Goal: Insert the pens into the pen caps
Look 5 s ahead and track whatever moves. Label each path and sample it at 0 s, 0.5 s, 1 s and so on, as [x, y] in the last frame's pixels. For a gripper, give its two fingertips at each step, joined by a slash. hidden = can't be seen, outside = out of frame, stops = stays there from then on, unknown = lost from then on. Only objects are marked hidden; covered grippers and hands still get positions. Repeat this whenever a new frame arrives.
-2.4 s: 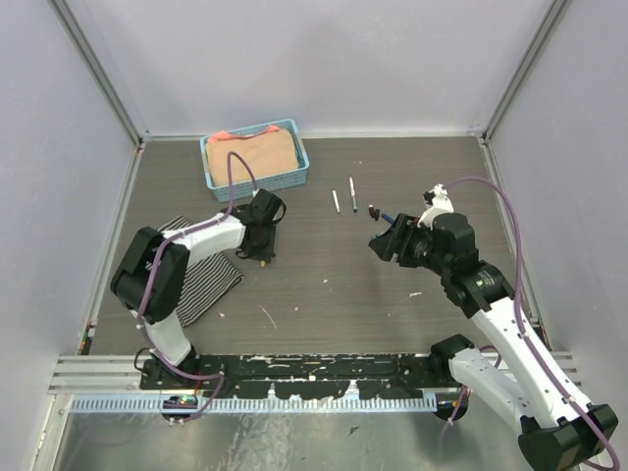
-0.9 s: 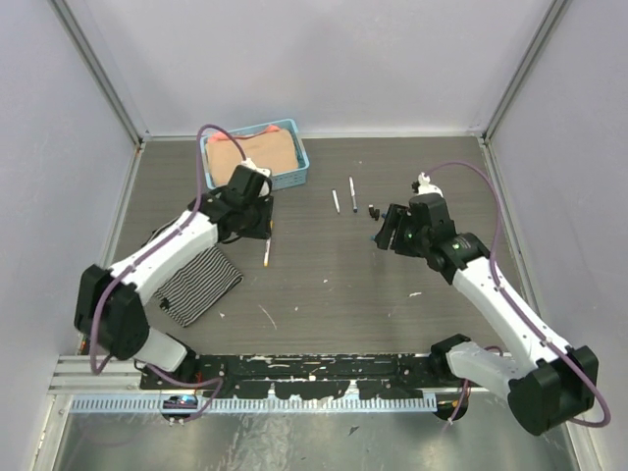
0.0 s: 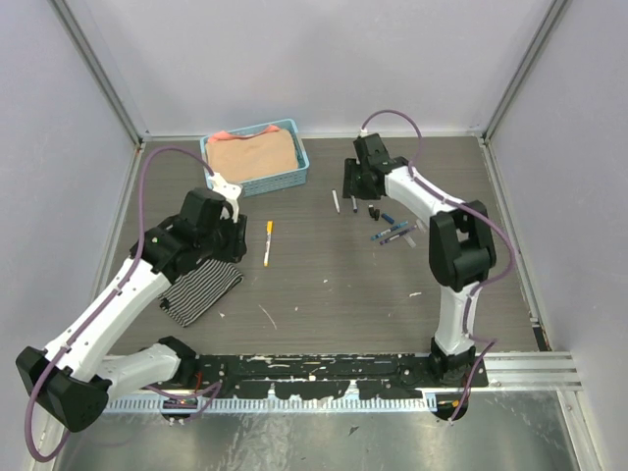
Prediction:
white pen with blue end: [353, 194] [353, 194] [353, 194] [355, 202] [359, 214] [350, 256] [342, 288] stops
robot's left gripper: [230, 245]/[244, 248] [230, 245]/[244, 249] [227, 244]/[241, 248] [227, 244]/[241, 248] [232, 245]/[247, 249] [238, 244]/[253, 246] [239, 246]/[254, 249] [239, 247]/[254, 249] [241, 249]/[260, 252] [270, 268]/[291, 272] [307, 283]/[329, 289]
robot's right gripper: [346, 196]/[362, 197] [348, 188]/[360, 189] [350, 191]/[360, 191] [354, 192]/[357, 192] [358, 209]/[361, 209] [343, 266]/[347, 266] [343, 283]/[347, 283] [343, 285]/[349, 286] [333, 278]/[345, 279] [377, 244]/[387, 249] [401, 252]/[411, 257]

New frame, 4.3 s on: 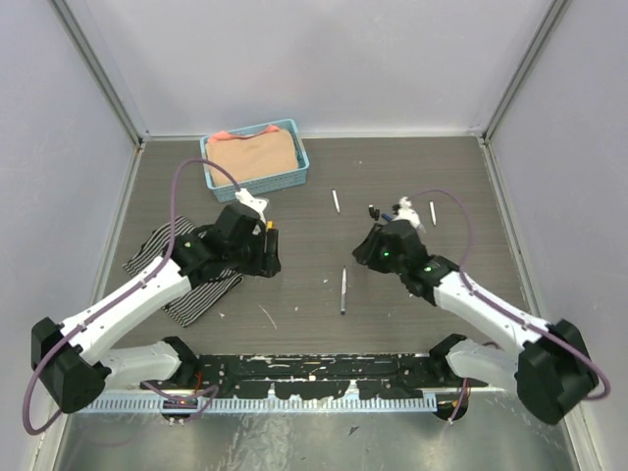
white pen with blue end: [343, 290] [343, 290] [343, 290] [343, 290] [342, 290] [334, 293] [338, 282] [339, 282] [339, 283] [340, 278] [337, 273]
robot's left gripper: [258, 262]/[279, 266] [293, 279]/[315, 285] [329, 291]/[349, 298] [333, 297]/[349, 302] [340, 298]/[346, 300] [324, 303]/[325, 303] [331, 292]/[332, 292] [332, 291]/[333, 291] [333, 291]/[334, 292] [329, 289]/[341, 295] [334, 292]/[334, 292]
robot's right gripper: [354, 252]/[365, 256] [396, 247]/[406, 253] [405, 260]/[416, 266] [409, 260]/[419, 265] [409, 259]/[420, 265] [391, 261]/[404, 268] [355, 264]/[368, 272] [343, 268]/[352, 274] [341, 268]/[344, 269] [340, 266]/[342, 267] [340, 262]/[342, 264]

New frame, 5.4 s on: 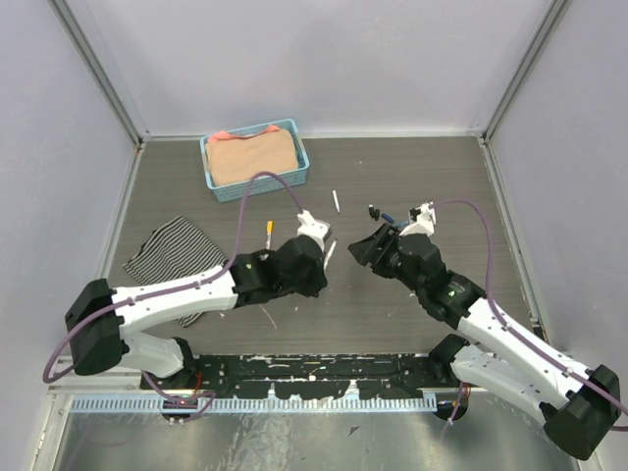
white pen with blue end: [327, 260] [313, 217] [293, 189] [279, 180] [283, 199] [285, 208] [288, 210] [291, 211] [290, 212] [286, 212] [275, 213]
robot's left gripper: [323, 281]/[323, 281] [322, 226]/[322, 226] [303, 205]/[303, 205] [289, 196]/[289, 196] [292, 221]/[292, 221] [290, 226]/[290, 226] [291, 228]/[292, 228] [294, 230]/[294, 230] [292, 231]/[292, 231] [290, 230]/[290, 230] [275, 233]/[275, 233]
robot's right gripper: [351, 246]/[366, 253] [372, 239]/[393, 247] [386, 223]/[406, 230] [388, 212]/[407, 218] [383, 211]/[401, 214] [382, 211]/[397, 212] [383, 217]/[395, 218] [383, 218]/[394, 218] [386, 219]/[391, 219] [390, 213]/[394, 213] [370, 223]/[375, 222]

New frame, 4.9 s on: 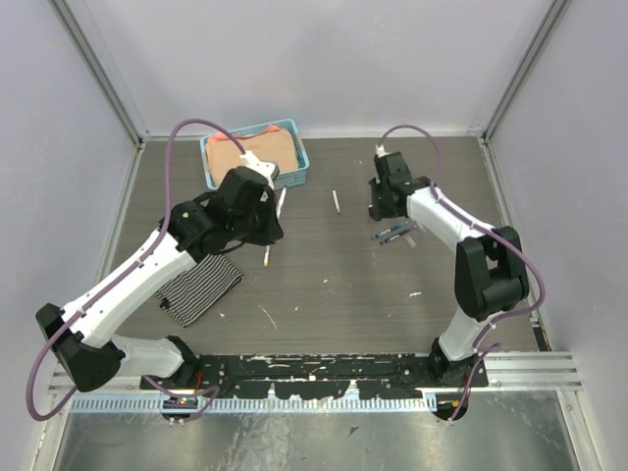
white pen with blue end: [278, 213] [254, 212] [244, 212] [245, 213] [246, 214] [249, 214] [252, 213] stops
robot's left gripper: [278, 232]/[278, 232] [254, 230]/[254, 230] [242, 230]/[242, 230] [242, 232]/[242, 232] [244, 233]/[244, 233] [246, 234]/[247, 234] [250, 234]/[250, 234] stops
robot's right gripper: [376, 215]/[381, 215] [341, 281]/[345, 279] [333, 301]/[340, 297] [331, 304]/[345, 297] [341, 299]/[354, 294] [347, 292]/[361, 288] [350, 299]/[365, 296] [357, 292]/[372, 290] [361, 283]/[376, 281] [343, 288]/[361, 284] [348, 293]/[366, 289]

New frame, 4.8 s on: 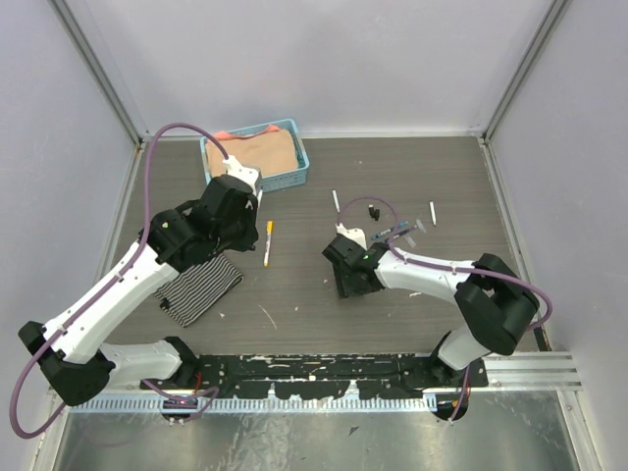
white pen with blue end: [255, 214] [256, 214] [257, 214] [258, 214] [260, 214] [261, 214] [260, 214] [259, 215] [258, 215] [259, 218] [281, 223]
blue pen cap: hidden hidden [341, 278] [339, 275] [337, 273] [337, 274] [337, 274] [337, 274] [337, 274] [348, 276] [362, 247]
robot's left gripper: [253, 234]/[253, 234] [254, 235]/[254, 235] [255, 234]/[255, 235] [254, 234]/[254, 234] [256, 235]/[256, 235] [256, 235]/[256, 235] [256, 235]/[257, 235] [257, 235]/[257, 235] [255, 235]/[255, 235] [255, 240]/[255, 240] [277, 244]/[277, 244]
robot's right gripper: [347, 293]/[365, 289] [350, 291]/[368, 288] [352, 282]/[370, 279] [343, 268]/[360, 265] [339, 264]/[357, 263] [334, 272]/[348, 272] [332, 271]/[342, 271] [333, 272]/[343, 272] [335, 272]/[340, 272] [346, 274]/[351, 274] [359, 243]/[363, 244]

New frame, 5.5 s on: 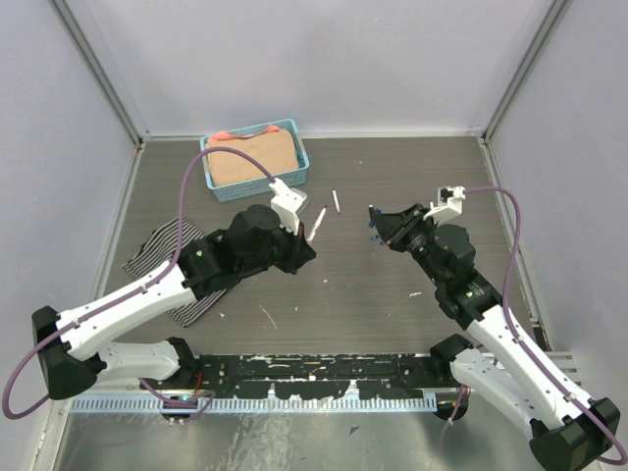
white pen with blue end: [313, 231] [342, 242] [358, 246] stops
blue pen cap: [374, 219] [388, 200] [391, 197] [388, 199] [386, 201] [384, 203] [383, 204] stops
robot's left gripper: [312, 252]/[312, 252] [343, 260]/[343, 260] [355, 265]/[355, 265] [356, 264]/[356, 264] [357, 262]/[357, 262] stops
robot's right gripper: [374, 215]/[377, 216] [388, 195]/[391, 197] [391, 193]/[393, 194] [387, 196]/[389, 197] [385, 197]/[387, 198] [384, 198]/[386, 199] [382, 200]/[385, 200] [381, 202]/[384, 202] stops

